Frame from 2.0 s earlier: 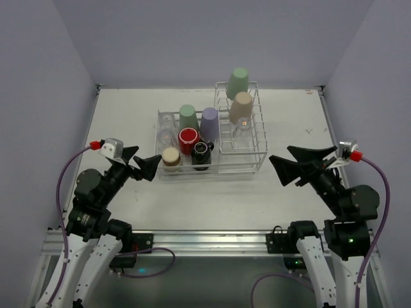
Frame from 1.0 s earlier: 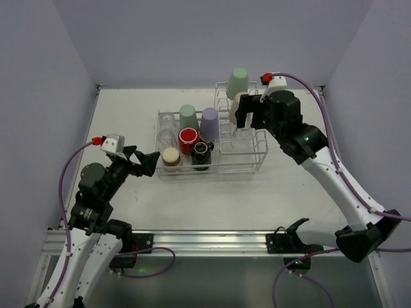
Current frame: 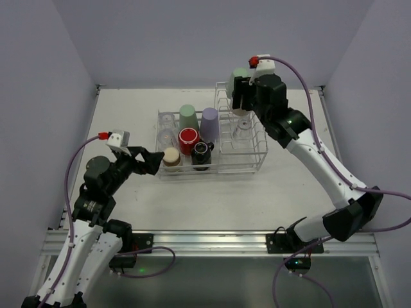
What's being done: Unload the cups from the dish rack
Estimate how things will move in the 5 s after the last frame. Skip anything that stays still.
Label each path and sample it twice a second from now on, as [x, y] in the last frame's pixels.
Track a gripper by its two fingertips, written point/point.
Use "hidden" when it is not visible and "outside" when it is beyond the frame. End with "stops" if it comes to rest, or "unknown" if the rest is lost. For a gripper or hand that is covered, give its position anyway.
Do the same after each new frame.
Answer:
beige tumbler: [241, 101] [212, 113] [177, 135] [152, 120] hidden [115, 127] [115, 132] stops
robot's left gripper: [143, 148]/[163, 152] [165, 140]/[172, 147] [168, 141]/[170, 147] [160, 131]/[160, 132] [126, 106]/[127, 106] [124, 131]/[124, 130] [122, 133]/[123, 132] [114, 133]/[128, 128] [114, 109]/[135, 103] [146, 147]/[164, 152] [150, 147]/[167, 153]
robot's right gripper: [235, 92]/[254, 90] [212, 108]/[222, 105] [178, 131]/[185, 127] [171, 139]/[180, 136] [198, 153]/[213, 145] [208, 168]/[224, 157] [206, 172]/[221, 160] [201, 171]/[217, 160] [218, 127]/[237, 121] [231, 79]/[256, 79] [229, 76]/[246, 75]

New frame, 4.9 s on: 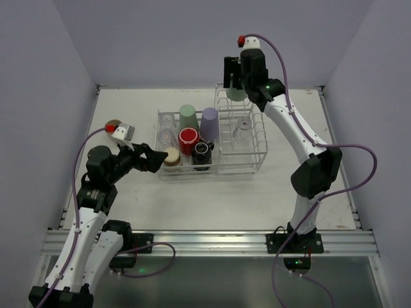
green tumbler: [238, 84] [238, 73] [204, 113] [181, 130] [161, 119] [116, 101] [110, 115] [111, 121] [113, 125] stops
robot's left gripper: [149, 147]/[167, 153] [154, 144]/[169, 149] [166, 132]/[172, 139] [168, 133]/[171, 139] [167, 123]/[167, 123] [121, 96]/[122, 96] [116, 112]/[117, 112] [119, 118]/[120, 118] [119, 123]/[124, 122] [115, 119]/[129, 116] [156, 120]/[170, 121]
robot's right gripper: [228, 76]/[247, 75] [233, 61]/[250, 61] [210, 103]/[219, 103] [185, 119]/[190, 119] [172, 127]/[180, 127] [203, 152]/[216, 144] [211, 165]/[227, 154] [211, 167]/[227, 156] [212, 167]/[228, 156] [217, 165]/[229, 157] [239, 141]/[251, 137]

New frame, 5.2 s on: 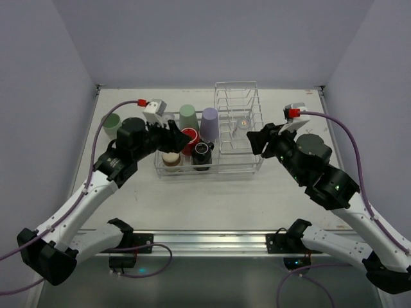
clear glass: [242, 129] [242, 129] hidden hidden hidden [248, 136] [249, 139] [272, 122] [295, 104] [281, 125] [277, 131]
robot's left gripper: [179, 135]/[191, 138] [231, 122]/[250, 133] [242, 118]/[255, 126] [243, 113]/[255, 119] [237, 108]/[244, 112] [249, 122]/[253, 126] [242, 121]/[249, 128] [186, 119]/[204, 129] [151, 159]/[173, 166] [153, 162]/[176, 171] [153, 162]/[176, 171]
robot's right gripper: [249, 132]/[261, 130] [281, 140]/[291, 139] [279, 145]/[289, 144] [268, 144]/[283, 142] [253, 151]/[263, 142] [241, 150]/[245, 142] [240, 143]/[240, 142] [256, 124]/[257, 123] [290, 104]/[292, 104] [272, 125]/[273, 125] [269, 128]/[274, 130]

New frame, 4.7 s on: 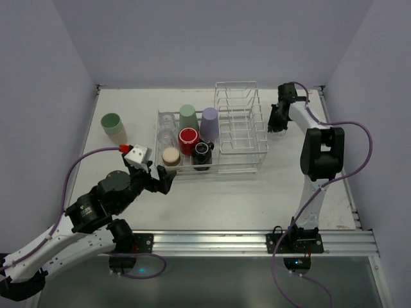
black mug: [202, 155] [202, 155] [202, 155] [202, 155] [202, 155] [202, 155] [202, 155] [200, 153] [194, 145] [188, 135] [196, 133]
robot's left gripper: [154, 162]/[176, 171] [154, 162]/[177, 171] [161, 162]/[184, 169] [185, 149]/[207, 156] [188, 148]/[208, 155] [191, 146]/[211, 154] [194, 147]/[211, 155] [194, 147]/[210, 155] [183, 136]/[201, 142] [177, 132]/[195, 137] [178, 123]/[192, 130]
robot's right gripper: [270, 130]/[271, 131] [266, 126]/[276, 128] [270, 112]/[281, 116] [268, 135]/[278, 137] [264, 138]/[274, 140] [262, 139]/[272, 139] [260, 139]/[270, 140] [260, 140]/[270, 140] [255, 142]/[265, 140] [242, 145]/[251, 139] [224, 153]/[230, 144]

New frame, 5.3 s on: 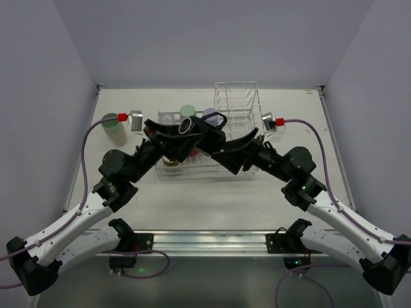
black mug: [204, 134] [210, 134] [224, 129] [314, 116] [307, 129] [299, 133] stops
robot's left gripper: [191, 125]/[200, 133] [199, 129]/[205, 139] [193, 136]/[203, 147] [158, 144]/[177, 153] [151, 159]/[172, 167] [150, 159]/[171, 168] [150, 159]/[171, 167] [158, 159]/[180, 165] [159, 154]/[181, 158] [162, 151]/[183, 154] [162, 154]/[182, 156]
robot's right gripper: [213, 154]/[218, 145] [214, 142]/[214, 139] [220, 136]/[220, 136] [303, 110]/[304, 110] [300, 126]/[301, 127] [291, 129]/[292, 130] [290, 119]/[299, 124] [294, 108]/[303, 115] [268, 134]/[277, 136] [267, 135]/[275, 136] [265, 136]/[274, 137]

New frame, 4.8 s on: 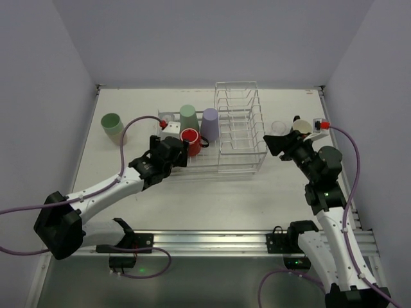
cream cup with brown band: hidden hidden [176, 142] [193, 146] [201, 151] [217, 141] [276, 134] [283, 149] [280, 157] stops
robot's left gripper: [162, 151]/[182, 153] [165, 153]/[182, 155] [162, 140]/[179, 141] [180, 137]/[189, 143] [191, 142]/[195, 150] [190, 144]/[197, 154] [174, 149]/[192, 161] [169, 159]/[188, 171] [170, 160]/[190, 171] [170, 154]/[191, 162] [180, 135]/[200, 144]
robot's right gripper: [265, 136]/[274, 137] [266, 136]/[274, 137] [253, 146]/[262, 140] [226, 168]/[228, 155] [204, 168]/[206, 158] [208, 153]/[208, 152] [285, 125]/[286, 126] [279, 147]/[279, 147] [273, 152]/[277, 153] [270, 142]/[280, 146] [268, 139]/[285, 145]

